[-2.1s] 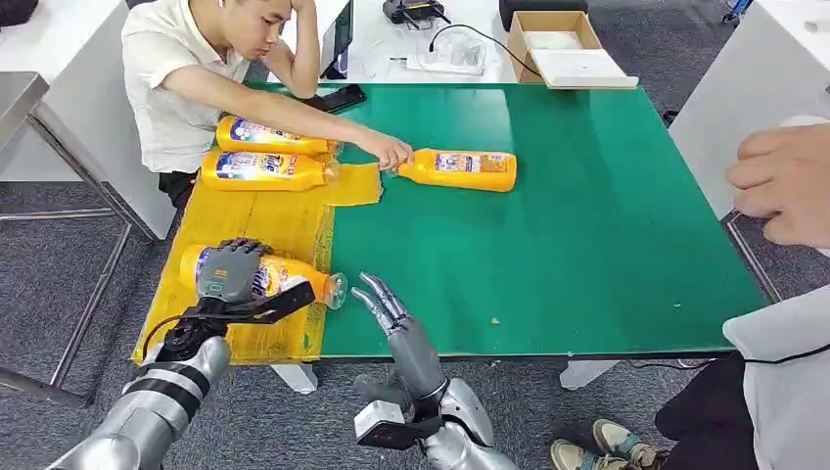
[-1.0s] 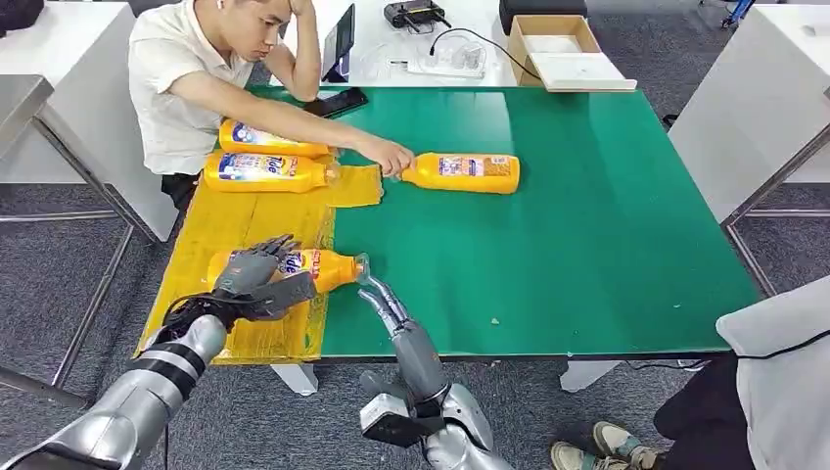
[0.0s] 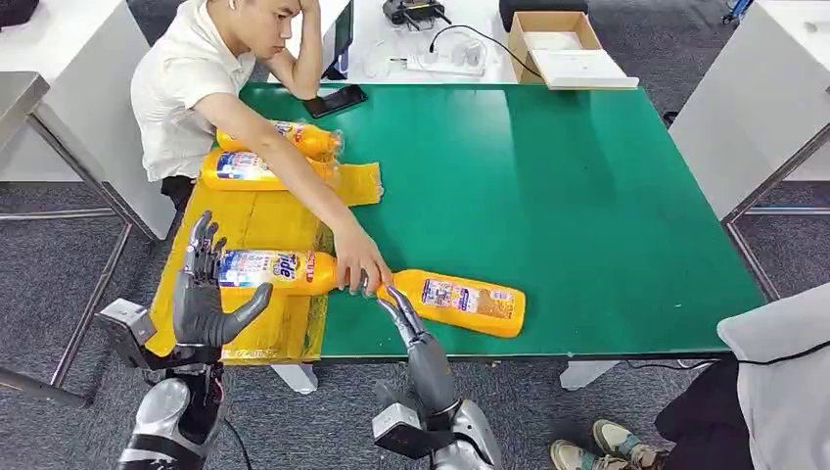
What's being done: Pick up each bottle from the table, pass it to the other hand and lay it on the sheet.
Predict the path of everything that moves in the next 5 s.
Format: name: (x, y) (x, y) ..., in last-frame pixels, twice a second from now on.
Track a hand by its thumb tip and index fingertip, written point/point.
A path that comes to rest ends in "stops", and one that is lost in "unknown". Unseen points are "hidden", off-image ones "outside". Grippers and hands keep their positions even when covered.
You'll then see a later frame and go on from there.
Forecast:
orange detergent bottle: (284, 270) (270, 271) (255, 213) (255, 213) (253, 221) (247, 212) (248, 203) stops
orange detergent bottle: (451, 301) (449, 299) (446, 299) (446, 299) (438, 291) (438, 285) (440, 278) (434, 278) (419, 277) (407, 273) (399, 264)
left robot hand: (268, 286)/(207, 213) (249, 308)/(165, 244) (257, 314)/(171, 252) (262, 310)/(178, 247) (287, 312)/(226, 243) (298, 315)/(244, 244) (302, 315)/(251, 243) (301, 312)/(251, 241) (290, 308)/(240, 244) (294, 317)/(247, 254) (318, 345)/(283, 275)
right robot hand: (381, 386)/(379, 299) (416, 366)/(437, 287) (463, 334)/(473, 265) (460, 330)/(476, 258) (454, 308)/(467, 251) (454, 300)/(461, 255) (456, 293)/(460, 259) (453, 299)/(457, 259) (443, 312)/(448, 263) (433, 316)/(439, 262) (424, 309)/(432, 251)
seated person's left hand (as seen in image): (390, 278)/(375, 292) (350, 261)/(329, 295) (318, 217)/(311, 245) (376, 271)/(373, 290) (344, 226)/(341, 258) (276, 227)/(272, 252) (227, 251)/(217, 267) (202, 246)/(193, 259) stops
seated person's right hand (as seen in image): (300, 4)/(287, 0) (296, 4)/(283, 0) (287, 6)/(274, 0) (293, 4)/(280, 0) (287, 10)/(270, 0) (281, 18)/(265, 0) (279, 17)/(261, 0) (273, 17)/(256, 0) (269, 13)/(252, 0) (266, 9)/(251, 0) (266, 5)/(252, 0)
standing person's hand: outside outside (825, 52)/(808, 61) (821, 78)/(799, 104) (822, 71)/(803, 91) (826, 67)/(811, 86) outside outside outside outside outside

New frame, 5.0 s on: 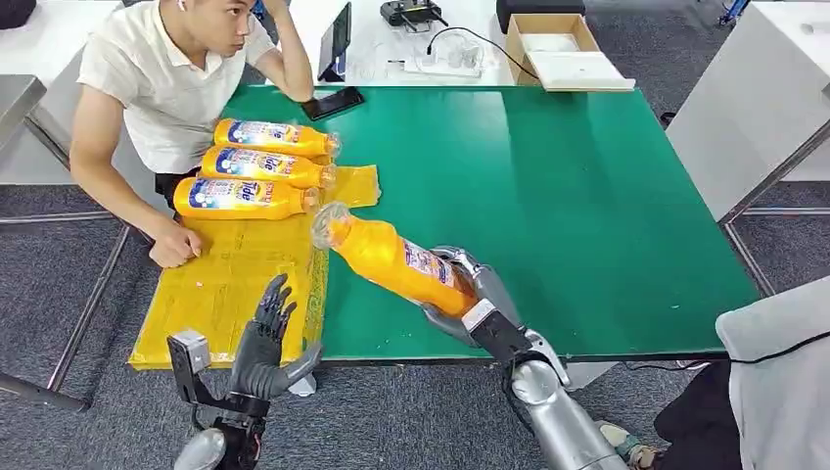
orange detergent bottle: (399, 264) (361, 283) (327, 308) (315, 319) (318, 320) (317, 322) (269, 313) (241, 301) (247, 287) (262, 284) (273, 286)
left robot hand: (318, 345)/(283, 275) (345, 362)/(307, 291) (344, 346)/(311, 267) (344, 339)/(311, 265) (344, 340)/(308, 279) (343, 341)/(297, 291) (294, 334)/(261, 285) (267, 321)/(260, 269) (279, 300)/(273, 254) (302, 296)/(294, 249) (326, 305)/(310, 245)
right robot hand: (424, 309)/(432, 251) (394, 326)/(396, 265) (363, 352)/(362, 287) (350, 365)/(349, 298) (350, 369)/(348, 302) (365, 382)/(363, 302) (439, 387)/(441, 290) (483, 358)/(480, 269) (467, 346)/(461, 265) (461, 346)/(456, 271) (462, 349)/(457, 274)
standing person's hand: outside outside outside outside outside outside outside (716, 129)/(685, 143) (727, 112)/(697, 126) (792, 79)/(764, 92) outside

